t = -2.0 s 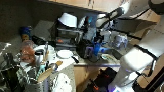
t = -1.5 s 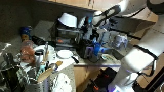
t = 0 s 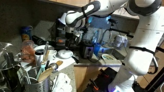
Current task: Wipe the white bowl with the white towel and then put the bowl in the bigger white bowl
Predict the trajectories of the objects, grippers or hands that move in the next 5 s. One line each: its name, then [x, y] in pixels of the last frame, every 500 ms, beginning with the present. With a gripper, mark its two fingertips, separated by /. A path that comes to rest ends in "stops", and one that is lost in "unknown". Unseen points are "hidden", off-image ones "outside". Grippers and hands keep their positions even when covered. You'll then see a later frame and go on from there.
gripper: [69, 47]/[67, 50] [66, 54]/[65, 57] [68, 61]/[69, 65] [68, 66]/[69, 70] [68, 68]/[69, 71] [64, 72]/[67, 78] [65, 80]/[68, 87] [68, 82]/[71, 91] [67, 82]/outside [67, 85]/outside [68, 89]/outside

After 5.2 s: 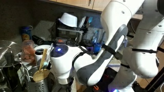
white towel: [61, 84] [62, 84] [68, 79] [68, 73] [66, 66] [64, 62] [65, 61] [65, 61] stops
gripper: [69, 90]/[69, 91] [69, 85]/[69, 86] [72, 70]/[72, 71] [72, 64]/[72, 64] [69, 56]/[69, 56] [66, 52]/[66, 53] [67, 52]/[67, 53] [66, 52]/[66, 52] [67, 54]/[67, 54] stops

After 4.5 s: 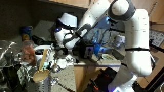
white towel: [66, 61] [65, 60] [65, 60] [65, 60] [65, 60] [65, 60] [65, 60] [65, 60] [62, 60] [60, 60] [60, 60]
small white bowl: [65, 54] [65, 54] [65, 54] [66, 54] [67, 53] [68, 53] [70, 52] [69, 52] [65, 53] [64, 54] [64, 54]
gripper: [68, 55]/[68, 55] [67, 54]/[67, 55] [65, 56]/[65, 56] [65, 56]/[65, 56] [62, 56]/[62, 57] [64, 57]/[64, 57] [70, 54]/[70, 55] [69, 54]/[69, 54] [63, 55]/[63, 56] [63, 56]/[62, 56] [62, 56]/[62, 56]

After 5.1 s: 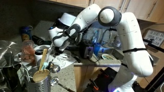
white towel: [60, 60] [60, 60] [60, 60] [60, 60] [59, 58] [56, 55] [53, 54] [52, 56] [52, 58] stops
gripper: [62, 56]/[62, 56] [60, 57]/[60, 57] [60, 56]/[59, 56] [59, 54]/[59, 54] [58, 49]/[58, 49] [59, 42]/[59, 42] [51, 42]/[51, 42] [45, 46]/[45, 46] [43, 52]/[43, 52] stops

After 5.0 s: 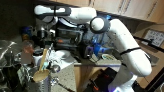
gripper: [43, 53]/[42, 53] [45, 52]/[44, 52] [49, 46]/[48, 48] [56, 42]/[53, 44] [64, 46]/[60, 48] [69, 51]/[67, 55] [69, 54]/[67, 58] [65, 54]/[64, 60] [63, 55]/[63, 61] [64, 56]/[64, 62] [65, 58]/[65, 61]

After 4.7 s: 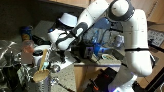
small white bowl: [63, 54] [63, 54] [63, 54] [64, 50] [62, 47] [57, 46] [52, 47] [49, 47] [45, 49] [43, 49] [43, 49]
gripper: [64, 57]/[65, 62] [65, 59]/[65, 60] [64, 57]/[65, 58] [65, 52]/[65, 53] [64, 48]/[64, 49] [58, 48]/[58, 48] [54, 49]/[54, 49] [51, 47]/[51, 48] [47, 48]/[48, 49] [46, 49]/[46, 49] [46, 49]/[46, 50]

